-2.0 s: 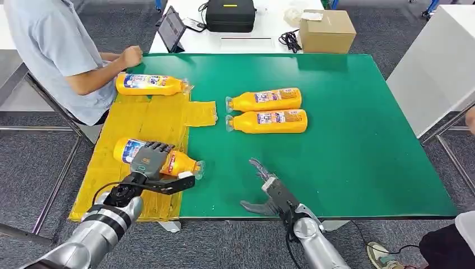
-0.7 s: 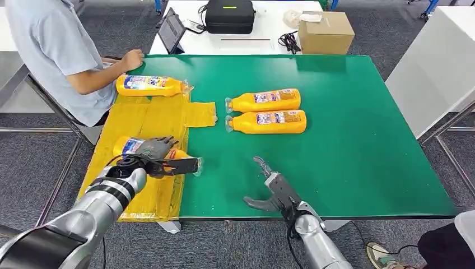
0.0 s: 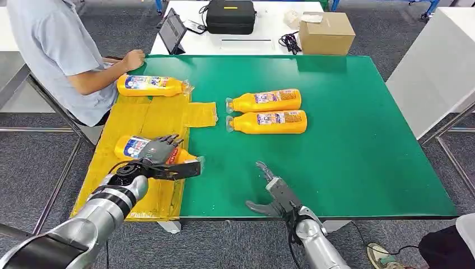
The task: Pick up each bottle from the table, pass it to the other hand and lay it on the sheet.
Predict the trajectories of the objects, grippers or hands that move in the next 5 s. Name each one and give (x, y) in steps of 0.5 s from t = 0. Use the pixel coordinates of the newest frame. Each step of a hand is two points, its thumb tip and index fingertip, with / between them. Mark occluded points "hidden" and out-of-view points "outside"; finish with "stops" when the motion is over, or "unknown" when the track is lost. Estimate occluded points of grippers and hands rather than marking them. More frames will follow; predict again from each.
orange detergent bottle: (157, 154) (157, 154) (157, 154) (157, 154) (157, 154) (157, 154) (150, 124) (145, 102) stops
orange detergent bottle: (268, 122) (268, 122) (268, 122) (268, 128) (270, 156) (271, 166) (271, 166) (271, 166) (270, 166) stops
left robot hand: (181, 167)/(183, 140) (194, 177)/(204, 145) (203, 190)/(217, 150) (228, 214)/(227, 157) (237, 217)/(230, 159) (241, 215)/(231, 156) (250, 217)/(240, 156) (255, 220)/(246, 158) (256, 221)/(250, 161) (257, 224)/(255, 164) (257, 226)/(260, 167)
right robot hand: (246, 202)/(257, 163) (249, 210)/(260, 169) (254, 207)/(268, 169) (268, 188)/(296, 157) (273, 181)/(306, 144) (284, 185)/(307, 149) (286, 188)/(300, 151) (283, 188)/(291, 151) (281, 186)/(287, 150) (277, 183)/(286, 146) (274, 181)/(285, 143)
human hand on the right: (140, 51)/(145, 56) (140, 51)/(144, 56) (150, 47)/(155, 53) (230, 116)/(235, 128) (233, 150)/(236, 160) (204, 155)/(208, 166) (171, 118)/(178, 126) (139, 59)/(145, 63) (123, 34)/(128, 37) stops
human hand on the left: outside outside (128, 62)/(127, 69) outside outside (126, 65)/(125, 71) (127, 63)/(125, 70) (125, 57)/(124, 66) (122, 49)/(122, 57) (118, 41)/(122, 46) (115, 32)/(121, 34)

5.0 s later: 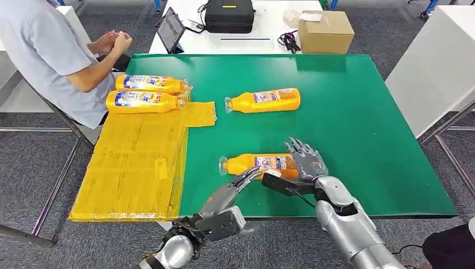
orange detergent bottle: (266, 166) (266, 167) (268, 166) (270, 160) (260, 156) (249, 152) (241, 150) (242, 158) (223, 182) (222, 182) (221, 178)
left robot hand: (257, 226)/(260, 167) (258, 225)/(260, 167) (261, 222)/(260, 165) (261, 221)/(259, 167) (246, 206)/(241, 164) (231, 190)/(224, 161) (220, 182)/(213, 161) (228, 201)/(229, 168) (232, 192)/(224, 146) (233, 190)/(223, 146) (236, 182)/(225, 147)
right robot hand: (274, 181)/(285, 143) (274, 181)/(284, 145) (282, 181)/(289, 150) (286, 180)/(291, 152) (274, 182)/(282, 152) (262, 185)/(272, 152) (250, 188)/(264, 154) (245, 198)/(260, 163) (232, 217)/(242, 181) stops
human hand on the right: (122, 33)/(130, 36) (118, 33)/(124, 38) (121, 34)/(127, 37) (136, 28)/(142, 29) (164, 25)/(169, 30) (192, 22)/(196, 31) (199, 17)/(204, 29) (128, 4)/(134, 13) (127, 21)/(132, 24) (142, 16)/(147, 21) (160, 10)/(166, 13)
human hand on the left: (115, 32)/(121, 34) (110, 30)/(115, 33) (114, 35)/(119, 39) (121, 46)/(126, 51) (120, 51)/(124, 56) (119, 55)/(121, 62) (119, 59)/(119, 66) (122, 61)/(119, 68) stops

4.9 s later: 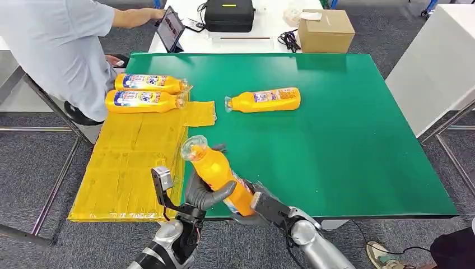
orange detergent bottle: (220, 178) (223, 181) (224, 185) (218, 180) (209, 172) (189, 153) (167, 150) (162, 152) (161, 154) stops
left robot hand: (235, 182)/(225, 146) (237, 185)/(228, 153) (236, 188)/(230, 156) (232, 183)/(219, 152) (229, 178)/(201, 151) (198, 167)/(190, 134) (181, 163)/(185, 132) (179, 164)/(185, 135) (180, 166)/(186, 138) (181, 168)/(187, 141) (183, 168)/(189, 143)
right robot hand: (231, 215)/(243, 181) (231, 221)/(243, 184) (235, 230)/(242, 184) (235, 225)/(240, 175) (233, 214)/(245, 166) (235, 199)/(254, 153) (235, 192)/(254, 147) stops
human hand on the right: (160, 10)/(166, 13) (161, 7)/(167, 11) (163, 2)/(168, 7) outside (112, 21)/(119, 29) (111, 24)/(117, 33) (100, 25)/(109, 33) (97, 33)/(105, 40) (96, 43)/(103, 50) (96, 51)/(102, 58) (98, 53)/(104, 61)
second person's hand: outside outside outside outside outside outside (469, 125)/(459, 111) (460, 131)/(448, 118) (449, 140)/(436, 127) (443, 142)/(429, 130) (460, 123)/(448, 111)

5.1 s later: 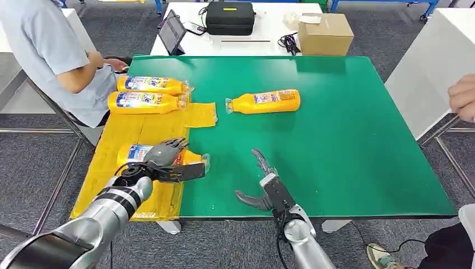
orange detergent bottle: (162, 158) (162, 156) (163, 155) (163, 155) (163, 155) (155, 146) (143, 132) (138, 126) stops
orange detergent bottle: (265, 101) (265, 101) (265, 101) (269, 106) (273, 141) (275, 162) stops
left robot hand: (183, 168)/(189, 143) (195, 171)/(201, 145) (212, 168)/(221, 133) (229, 174)/(220, 127) (235, 190)/(212, 142) (237, 202)/(214, 154) (238, 208)/(219, 158) (240, 213)/(224, 161) (243, 218)/(234, 163) (244, 214)/(234, 160) (247, 216)/(237, 163)
right robot hand: (236, 192)/(252, 150) (236, 191)/(252, 148) (239, 190)/(258, 148) (256, 185)/(283, 153) (281, 181)/(311, 149) (287, 185)/(310, 146) (279, 190)/(293, 149) (276, 189)/(286, 150) (280, 181)/(290, 145) (279, 175)/(288, 134) (279, 177)/(287, 141)
human hand on the right: (98, 54)/(104, 62) (99, 47)/(103, 55) (134, 43)/(142, 47) (222, 84)/(226, 92) (243, 135)/(244, 147) (213, 135)/(217, 146) (166, 101)/(173, 108) (131, 15)/(138, 20) (155, 10)/(163, 11) (143, 7)/(149, 7) (133, 25)/(140, 22)
human hand on the left: (127, 65)/(123, 71) (127, 65)/(123, 71) (126, 64)/(122, 70) outside outside outside (125, 63)/(121, 69) (123, 62)/(119, 68) (122, 48)/(121, 53) (137, 5)/(146, 8) (150, 7)/(157, 14)

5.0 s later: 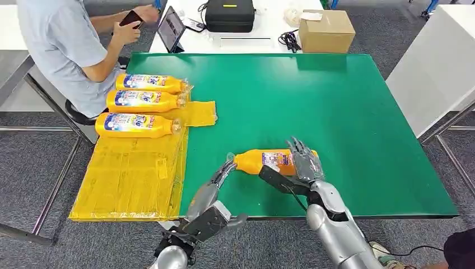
orange detergent bottle: (275, 162) (275, 162) (276, 162) (276, 162) (277, 161) (278, 159) (259, 160) (252, 161) (236, 166) (219, 173) (214, 173)
left robot hand: (247, 216)/(237, 163) (250, 221)/(242, 167) (251, 221)/(243, 168) (253, 221)/(244, 168) (254, 221)/(245, 168) (255, 221)/(245, 167) (233, 196)/(206, 151) (231, 202)/(210, 159) (236, 200)/(215, 155) (235, 192)/(212, 148) (231, 189)/(208, 150)
right robot hand: (279, 177)/(287, 141) (281, 179)/(287, 145) (281, 179)/(288, 145) (281, 179)/(287, 146) (283, 179)/(287, 147) (286, 178)/(289, 148) (264, 186)/(276, 154) (254, 189)/(269, 156) (241, 195)/(252, 158) (230, 205)/(236, 164) (224, 205)/(231, 164)
human hand on the right: (133, 25)/(140, 22) (127, 26)/(134, 24) (121, 27)/(128, 25) (118, 30)/(125, 28) (122, 32)/(132, 33) (125, 26)/(134, 30) (121, 25)/(128, 26) (120, 24)/(127, 24) (120, 24)/(127, 24) (122, 25)/(131, 25) (130, 33)/(137, 33)
human hand on the left: (150, 7)/(157, 14) (122, 25)/(131, 29) (116, 26)/(125, 29) (111, 27)/(120, 30) (108, 28)/(116, 31) (108, 28)/(115, 32) (104, 27)/(113, 31) (103, 26)/(112, 30) (103, 26)/(112, 30) (104, 26)/(113, 31) (107, 23)/(117, 31)

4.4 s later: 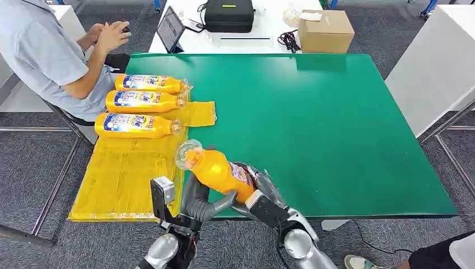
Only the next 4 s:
orange detergent bottle: (220, 173) (215, 173) (210, 173) (204, 172) (220, 177) (208, 163) (191, 152) (181, 153) (168, 154)
left robot hand: (236, 192)/(213, 147) (232, 189)/(209, 149) (228, 186)/(205, 152) (223, 183)/(200, 154) (238, 190)/(220, 163) (212, 179)/(209, 146) (189, 169)/(193, 135) (181, 169)/(186, 135) (175, 168)/(179, 137)
right robot hand: (231, 205)/(237, 163) (225, 205)/(232, 164) (219, 205)/(227, 164) (213, 205)/(221, 165) (216, 215)/(237, 172) (218, 214)/(236, 167) (223, 207)/(236, 156) stops
human hand on the right: (120, 24)/(129, 24) (128, 31)/(136, 31) (136, 39)/(143, 39) (144, 46)/(150, 47) stops
human hand on the left: (103, 26)/(112, 30) (106, 24)/(116, 31) (109, 22)/(120, 32) (112, 19)/(124, 33) (116, 19)/(128, 29) (145, 5)/(150, 12) (154, 1)/(157, 6) outside (147, 35)/(150, 42)
second person's hand: outside outside outside outside outside outside outside (461, 129)/(444, 113) (450, 129)/(434, 114)

